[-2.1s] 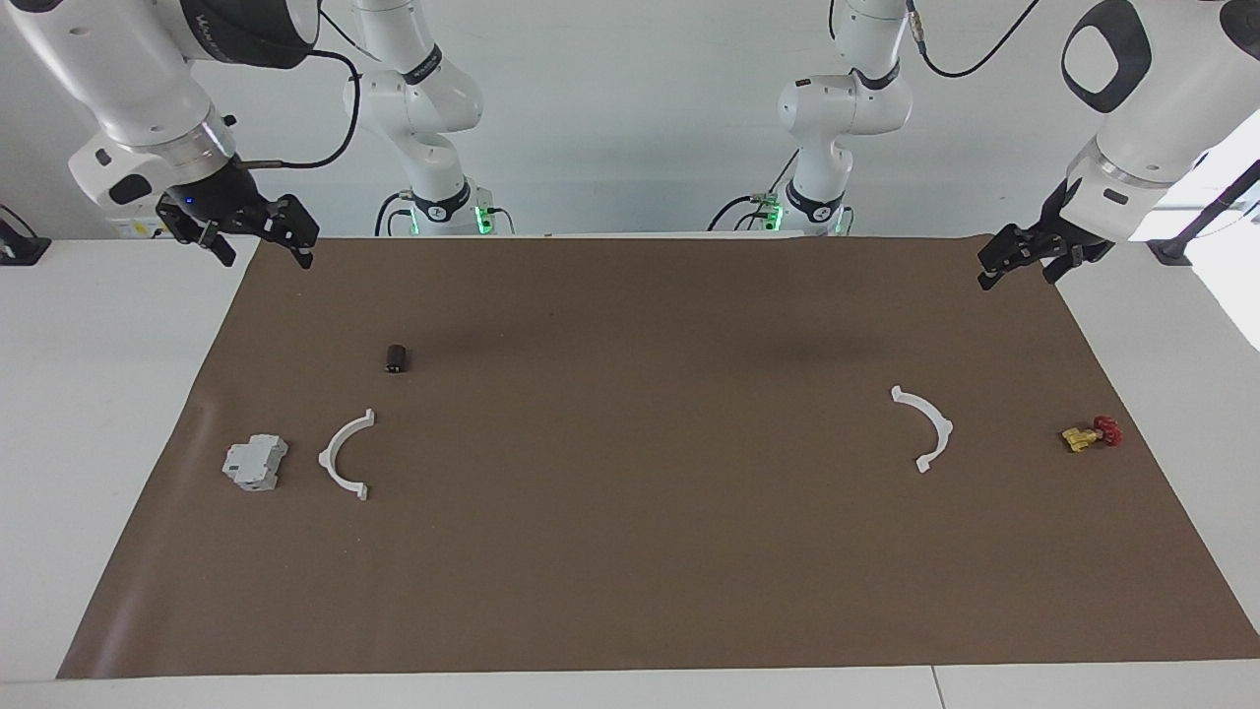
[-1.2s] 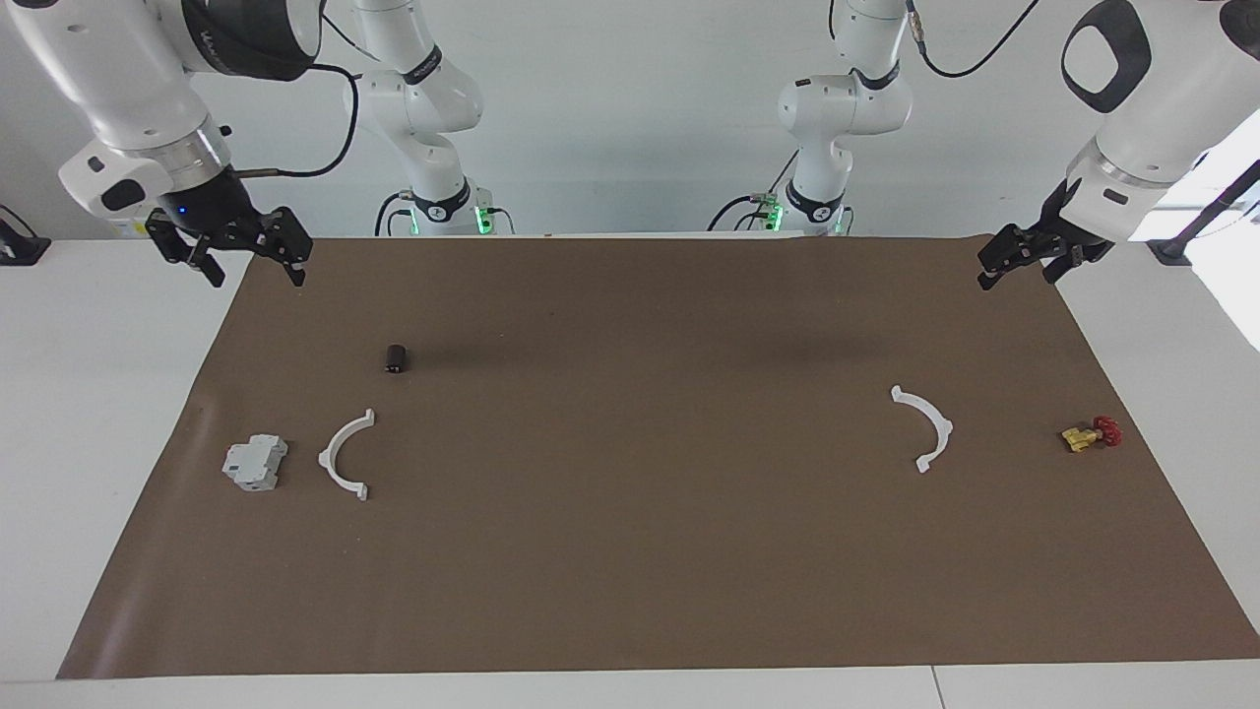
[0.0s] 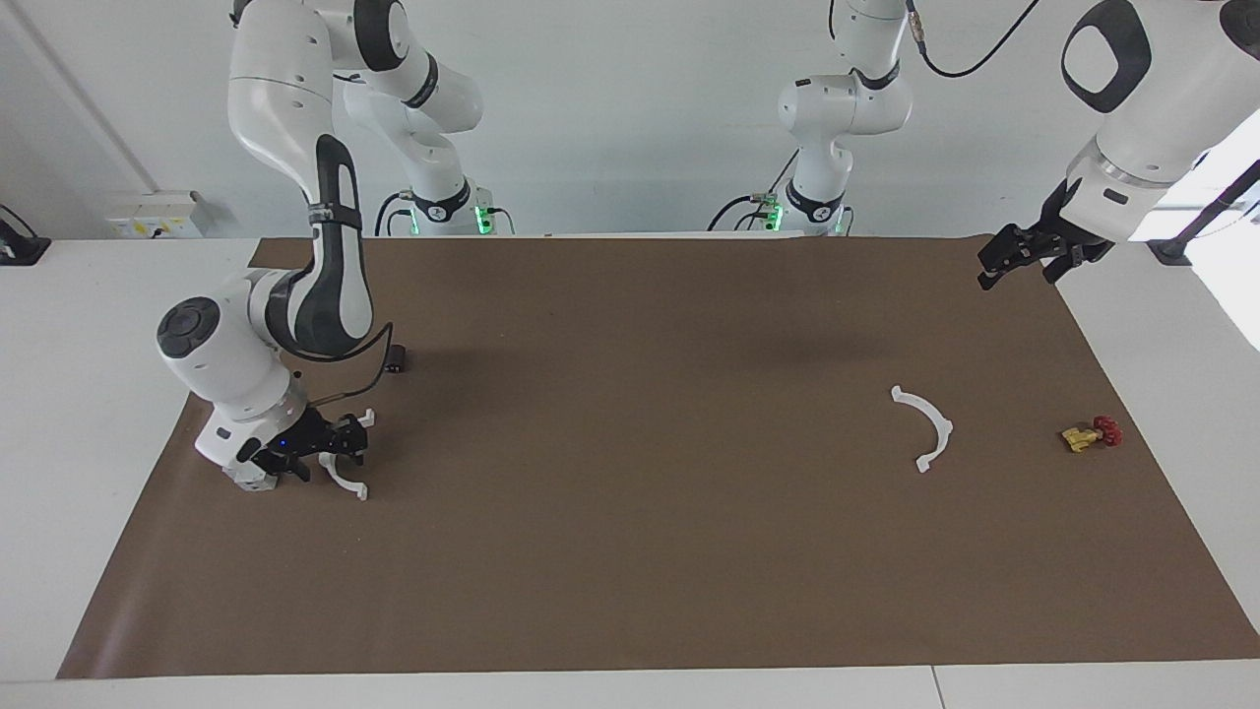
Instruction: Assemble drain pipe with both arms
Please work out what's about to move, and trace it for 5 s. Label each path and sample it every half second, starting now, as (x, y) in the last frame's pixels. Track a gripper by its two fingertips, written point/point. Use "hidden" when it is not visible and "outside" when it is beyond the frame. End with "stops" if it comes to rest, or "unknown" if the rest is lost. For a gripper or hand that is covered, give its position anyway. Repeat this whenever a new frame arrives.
white half-ring pipe clamp: (346, 455) (346, 455) (346, 453) (391, 451) (482, 450) (558, 449) (635, 447) stops
robot's left gripper: (989, 284)/(1050, 277) (989, 284)/(1050, 277) (989, 284)/(1050, 277) (989, 284)/(1050, 277) (989, 284)/(1050, 277) (989, 284)/(1050, 277) (989, 284)/(1050, 277) (989, 284)/(1050, 277) (991, 285)/(1051, 278) (971, 330)/(1030, 326) (956, 400)/(1012, 396)
robot's right gripper: (309, 476)/(358, 462) (317, 470)/(356, 460) (312, 466)/(347, 457) (332, 467)/(345, 464) (548, 452)/(561, 451) (609, 454)/(621, 453) (616, 454)/(629, 453) (565, 442)/(624, 441) (382, 360)/(450, 370) (270, 263)/(342, 270) (280, 273)/(349, 276)

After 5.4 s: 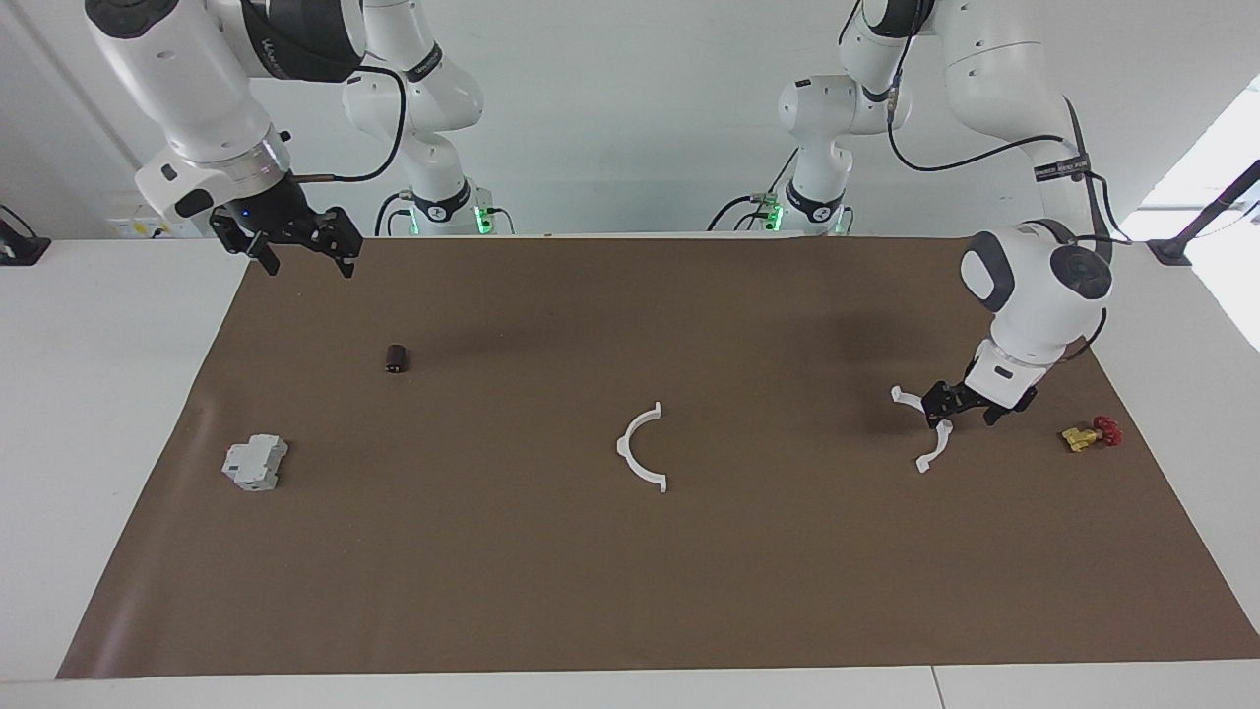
white half-ring pipe clamp: (925, 427) (925, 427) (925, 427) (914, 427) (829, 432) (741, 441) (710, 448) (700, 451) (693, 449) stops
robot's left gripper: (939, 423)/(992, 419) (932, 426)/(961, 424) (942, 428)/(953, 427) (926, 427)/(938, 425) (831, 426)/(843, 425) (748, 443)/(760, 441) (721, 452)/(733, 450) (709, 457)/(721, 456) (706, 450)/(717, 449) stops
robot's right gripper: (276, 269)/(346, 272) (253, 275)/(323, 280) stops

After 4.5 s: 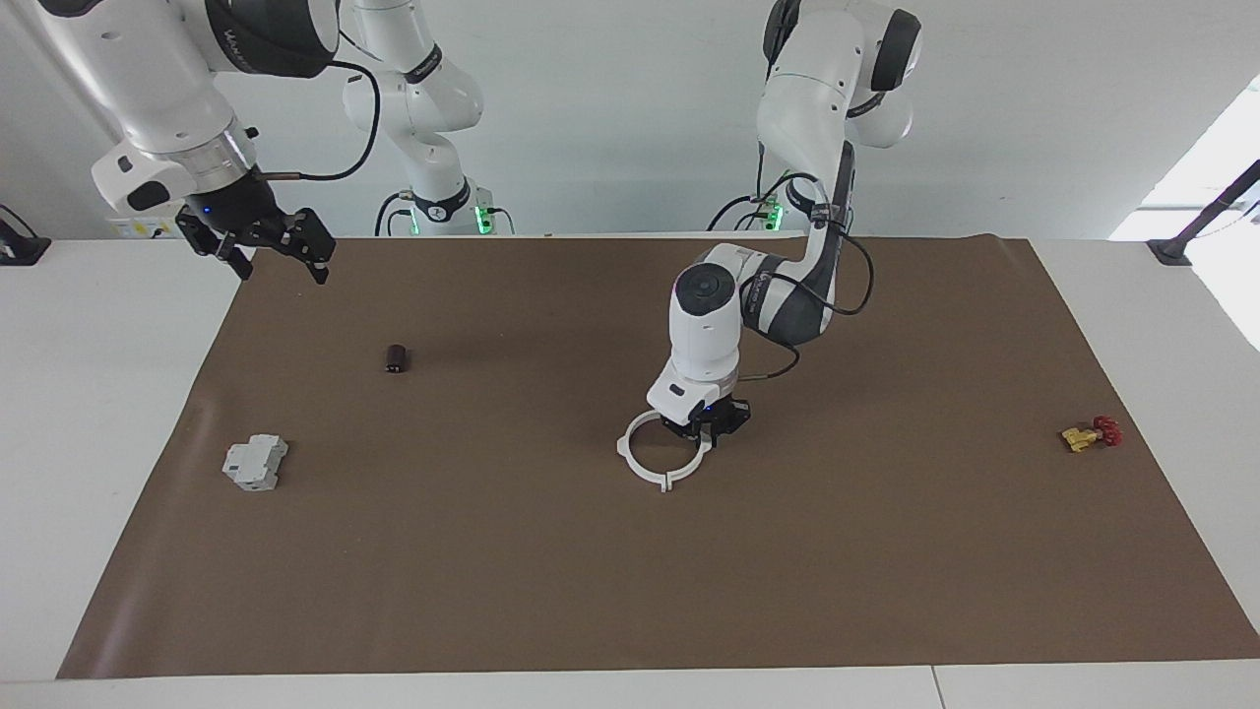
robot's left gripper: (701, 445)/(713, 444) (701, 445)/(713, 444) (680, 440)/(709, 438) (679, 441)/(733, 434) (714, 429)/(765, 413) (847, 406)/(900, 390) (946, 359)/(1003, 350) (994, 309)/(1053, 303) (1015, 283)/(1075, 279) stops

